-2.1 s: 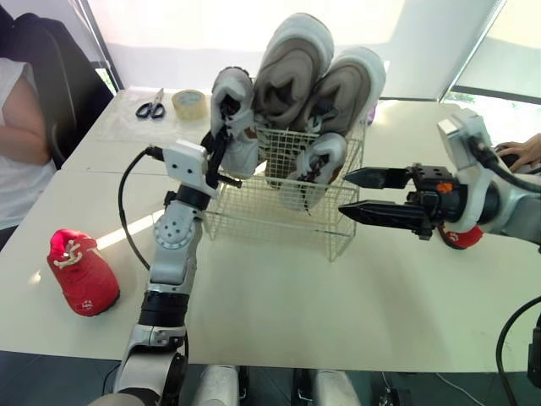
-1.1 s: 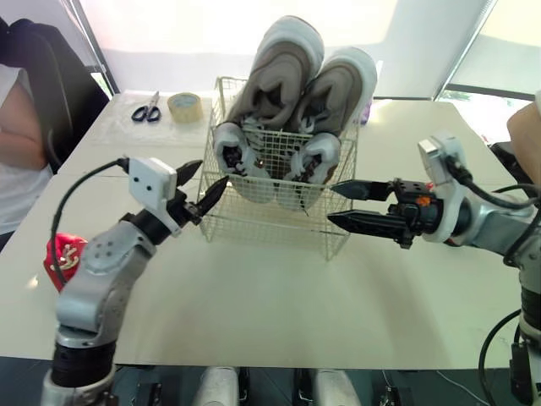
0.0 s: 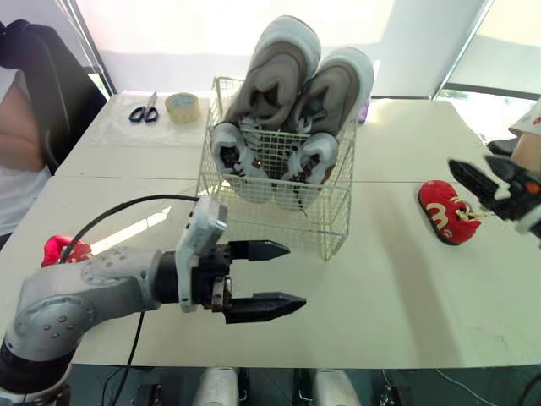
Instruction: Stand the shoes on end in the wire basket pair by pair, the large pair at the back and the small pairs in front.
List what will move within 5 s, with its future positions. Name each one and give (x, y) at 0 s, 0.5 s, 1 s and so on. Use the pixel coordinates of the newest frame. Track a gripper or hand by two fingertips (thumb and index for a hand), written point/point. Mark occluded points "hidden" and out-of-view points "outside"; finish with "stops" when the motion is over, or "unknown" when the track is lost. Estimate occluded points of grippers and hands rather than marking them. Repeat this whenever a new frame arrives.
small red shoe: (451, 215) (442, 208) (442, 208) (433, 201) hidden (325, 82) (291, 58) (257, 35) (245, 26) (265, 37) (296, 80)
small red shoe: (82, 275) (82, 275) (82, 275) (63, 288) stops
left gripper: (290, 250)/(306, 301) (281, 258)/(294, 312) (272, 261)/(287, 314) (253, 234)/(269, 276) (208, 131)/(218, 147) (216, 112)/(226, 118) (207, 78)/(217, 80) (198, 44)/(208, 41) (200, 32)/(210, 27) (219, 53)/(228, 49) (226, 114)/(236, 122)
right gripper: (485, 157)/(449, 162) (482, 237)/(442, 235) (456, 222)/(427, 222) (448, 213)/(426, 211) outside (327, 115)/(318, 127) (337, 97)/(334, 95) (347, 79)/(351, 64) (350, 54)/(358, 37) (342, 20)/(350, 14) (344, 37)/(348, 43)

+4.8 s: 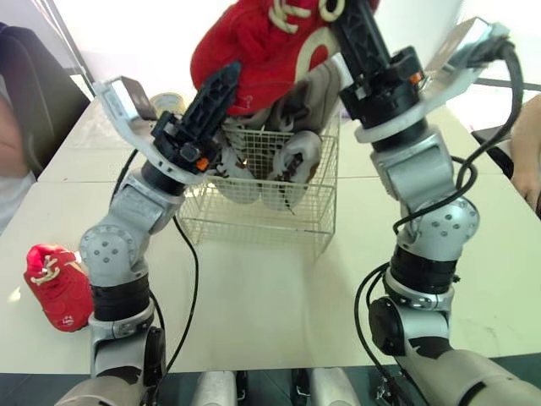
small red shoe: (277, 44) (324, 134) (319, 177) (309, 198) (306, 201) (312, 202) (319, 203) stops
small red shoe: (63, 288) (63, 288) (63, 288) (63, 288) (63, 288) (63, 288) (63, 288) (56, 279) (97, 148) (176, 107) (232, 161)
left gripper: (230, 66)/(239, 62) (220, 187)/(231, 213) (214, 223)/(226, 247) (210, 221)/(223, 243) (162, 183)/(178, 197) (90, 233)/(101, 238) (39, 287)/(45, 286) (47, 275)/(54, 277) (73, 141)/(87, 146) (147, 97)/(166, 106) (206, 153)/(223, 165)
right gripper: (336, 0)/(345, 0) (355, 93)/(352, 107) (341, 139)/(331, 158) (328, 164)/(321, 193) (383, 87)/(385, 130) (343, 170)/(372, 228) (290, 272)/(340, 342) (291, 264)/(334, 332) (299, 231)/(331, 285) (333, 214)/(355, 249) (363, 217)/(379, 241)
person's hand: (521, 200)/(533, 212) outside (524, 189)/(538, 200) (527, 200)/(539, 210) outside outside outside outside outside outside outside

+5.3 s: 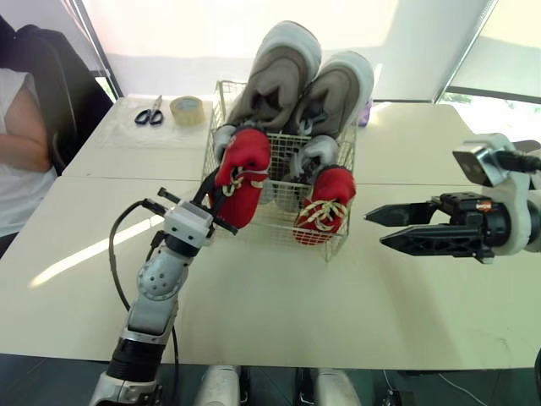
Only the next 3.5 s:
small red shoe: (243, 177) (249, 178) (238, 176) (237, 177) (243, 180) (247, 183) (241, 190) (241, 193)
left gripper: (217, 168)/(232, 184) (226, 172)/(236, 189) (214, 169)/(228, 180) (214, 170)/(228, 181) (221, 175)/(233, 189) (223, 180)/(236, 198) (201, 189)/(229, 209) (178, 258)/(202, 276)
right gripper: (364, 217)/(380, 240) (361, 218)/(374, 240) (356, 215)/(366, 236) (355, 212)/(365, 232) (357, 208)/(368, 228) (358, 207)/(369, 226) (353, 213)/(360, 232) (369, 253)/(379, 275)

